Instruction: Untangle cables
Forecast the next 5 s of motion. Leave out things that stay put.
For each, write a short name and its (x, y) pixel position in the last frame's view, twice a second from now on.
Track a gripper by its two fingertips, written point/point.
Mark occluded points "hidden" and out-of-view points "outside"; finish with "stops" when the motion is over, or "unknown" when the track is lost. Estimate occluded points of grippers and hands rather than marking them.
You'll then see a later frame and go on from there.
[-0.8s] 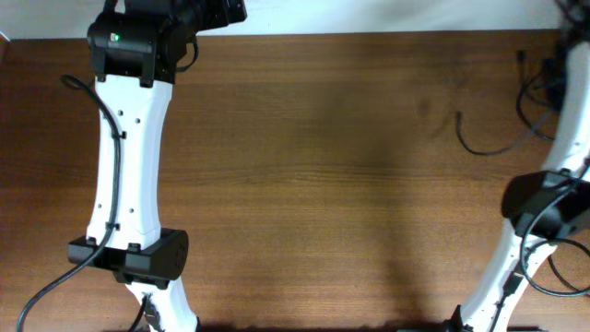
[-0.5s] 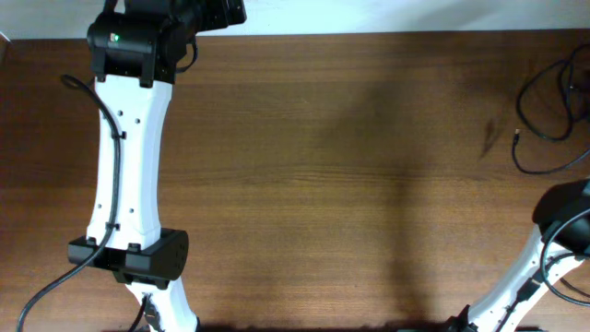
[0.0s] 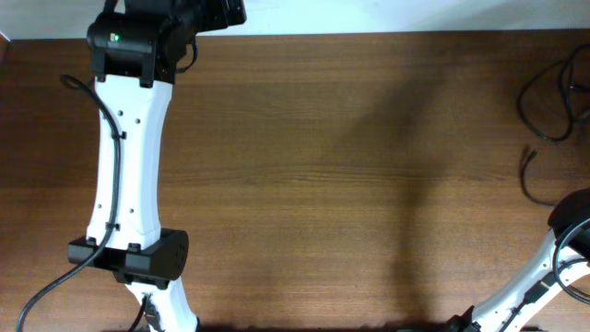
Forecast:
robot's left gripper: outside (180, 2)/outside (180, 0)/outside outside outside outside (159, 11)/(220, 3) outside/(43, 119) (90, 203)/(142, 189) (144, 211)/(192, 199) (139, 209)/(190, 201)
robot's right gripper: outside outside outside (471, 171)/(527, 163) (419, 213)/(457, 204) (421, 213)/(456, 212) stops

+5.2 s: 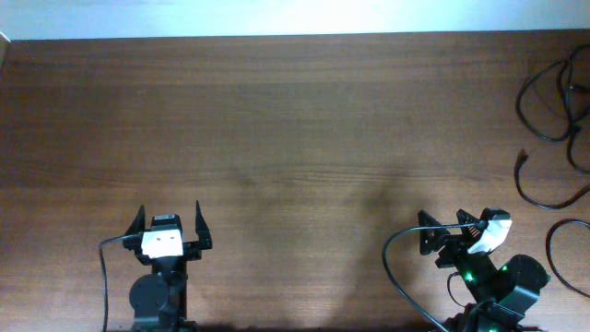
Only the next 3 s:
robot's right gripper: (422, 213)/(457, 212) (422, 213)/(457, 212) (409, 216)/(448, 203) (402, 210)/(448, 198) (444, 198)/(495, 205) stops

